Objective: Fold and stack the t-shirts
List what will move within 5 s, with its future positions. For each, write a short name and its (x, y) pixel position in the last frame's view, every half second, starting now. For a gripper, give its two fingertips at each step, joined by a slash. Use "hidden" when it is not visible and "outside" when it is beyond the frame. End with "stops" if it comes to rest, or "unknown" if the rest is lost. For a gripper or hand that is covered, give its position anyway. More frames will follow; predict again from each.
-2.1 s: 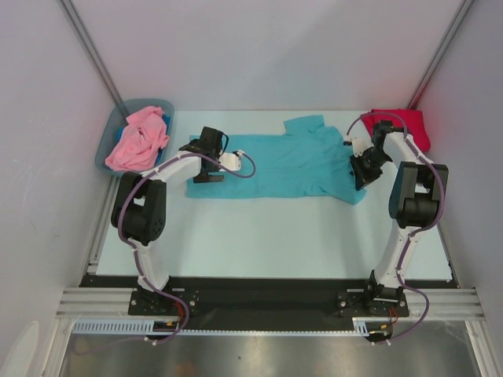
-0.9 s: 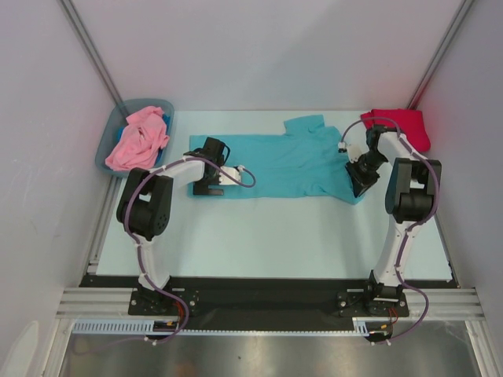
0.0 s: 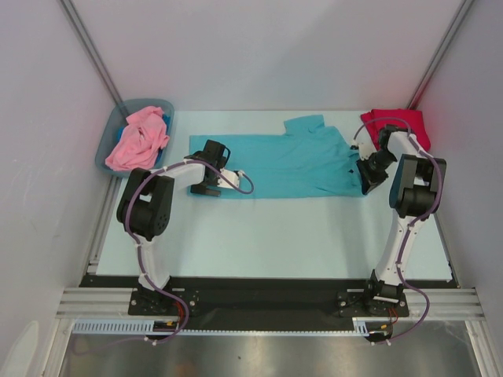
robot's left gripper: (199, 164)/(195, 187) (199, 163)/(195, 186) (199, 163)/(195, 186) (198, 161)/(196, 184) (196, 163)/(193, 186) (185, 168)/(184, 191) (174, 142)/(181, 165) (176, 143)/(184, 166) (178, 143)/(186, 167) (181, 143)/(188, 166) (183, 142)/(190, 166)
robot's right gripper: (364, 193)/(364, 193) (365, 190)/(366, 190) (364, 161)/(367, 160) (347, 167)/(351, 166) (345, 162)/(350, 161) (343, 162)/(348, 161) (341, 162)/(345, 161) (340, 159)/(345, 159) (345, 158)/(350, 158) (348, 162)/(353, 162) (343, 162)/(349, 162)

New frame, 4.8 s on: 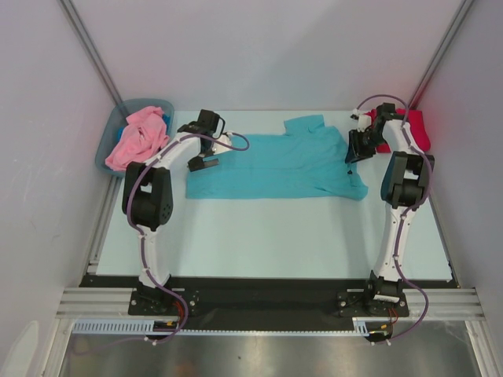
robot's left gripper: (183, 143)/(190, 166) (183, 146)/(193, 168) (177, 150)/(194, 168) (185, 150)/(201, 168) (188, 151)/(203, 169) (191, 154)/(206, 173) (193, 153)/(207, 173) stops
robot's right gripper: (345, 162)/(350, 162) (342, 163)/(342, 163) (338, 159)/(338, 159) (337, 151)/(337, 151) (336, 144)/(336, 144) (334, 139)/(334, 139) (333, 136)/(336, 134) (336, 149)/(342, 147) (328, 151)/(332, 148) (306, 156)/(311, 152) (308, 163)/(313, 159)

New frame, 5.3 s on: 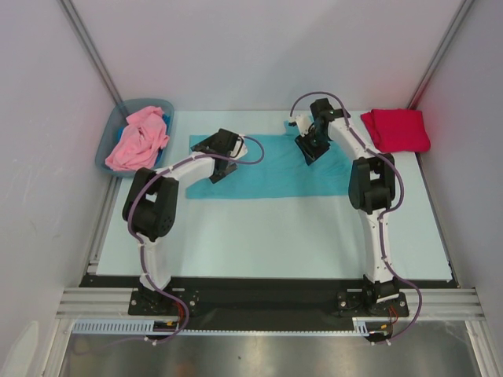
robot's right gripper: (308, 164)/(313, 160) (309, 165)/(309, 165) (314, 166)/(314, 166) (319, 184)/(321, 182) (316, 165)/(320, 161) (312, 167)/(316, 162) (310, 169)/(313, 165) (315, 170)/(315, 170) (317, 165)/(317, 165) (330, 169)/(330, 169) (330, 182)/(331, 180)

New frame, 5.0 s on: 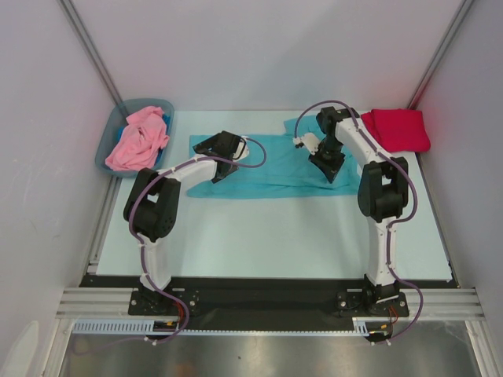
robot's right gripper: (331, 181)/(331, 180) (330, 171)/(332, 168) (317, 170)/(319, 167) (322, 183)/(323, 180) (323, 201)/(324, 199) (321, 198)/(323, 194) (325, 193)/(328, 189) (320, 186)/(320, 186) (318, 182)/(318, 182) (318, 180)/(320, 178) (323, 176)/(341, 166)

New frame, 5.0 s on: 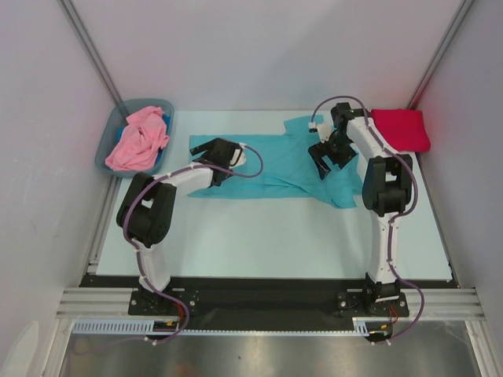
robot's right gripper: (322, 178)/(339, 168) (330, 165)/(349, 162) (320, 180)/(336, 178) (313, 179)/(327, 176) (313, 184)/(324, 181) (317, 192)/(323, 190) (320, 189)/(321, 189) (318, 184)/(318, 184) (318, 164)/(318, 164) (319, 164)/(319, 164) (317, 159)/(317, 159)

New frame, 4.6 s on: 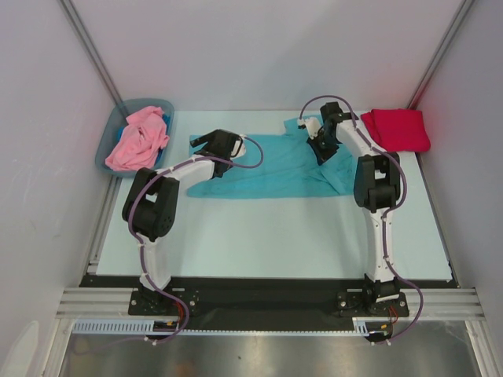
robot's left gripper: (194, 145)/(204, 166) (194, 145)/(204, 166) (195, 150)/(206, 171) (184, 147)/(196, 167) (178, 147)/(190, 166) (177, 143)/(190, 162) (179, 143)/(191, 162) (181, 143)/(192, 162) (181, 143)/(193, 162) (182, 141)/(193, 161) (187, 140)/(197, 161)
robot's right gripper: (319, 164)/(319, 164) (317, 158)/(317, 158) (316, 159)/(316, 159) (316, 159)/(316, 159) (315, 159)/(315, 159) (314, 156)/(314, 156) (311, 153)/(311, 153) (308, 152)/(308, 152) (306, 154)/(316, 145) (344, 153)/(355, 152) (338, 163)/(346, 164)

